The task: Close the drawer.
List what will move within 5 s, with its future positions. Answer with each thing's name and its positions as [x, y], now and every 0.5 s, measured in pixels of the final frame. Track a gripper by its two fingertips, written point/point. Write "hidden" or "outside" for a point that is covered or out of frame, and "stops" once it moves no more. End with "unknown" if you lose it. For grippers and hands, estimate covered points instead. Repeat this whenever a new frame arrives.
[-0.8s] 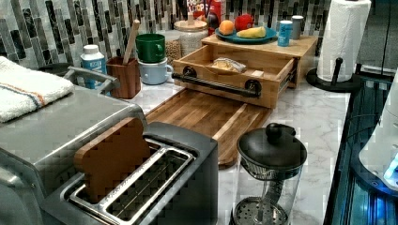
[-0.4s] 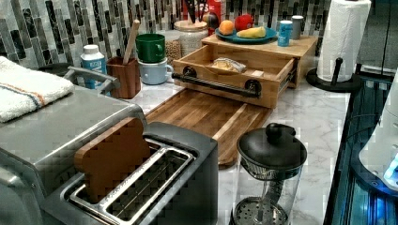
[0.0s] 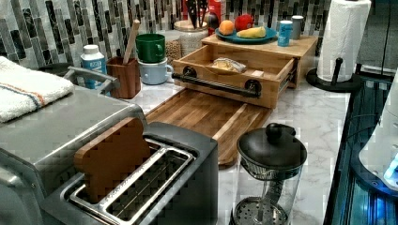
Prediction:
wooden drawer with black handle: [233, 75] [233, 75] [233, 75] [233, 75] [233, 75] [236, 73] [239, 70] [243, 66] [252, 59] [256, 57] [256, 57]
black robot gripper: [195, 29]/[201, 27] [187, 47]/[209, 42] [191, 62]/[201, 59] [198, 81]/[201, 79] [207, 102]/[209, 99] [210, 101]/[213, 99] [213, 92]/[215, 90] [220, 88]/[222, 86] [230, 78]/[232, 76] [234, 73]/[236, 71] [234, 73]/[236, 71]

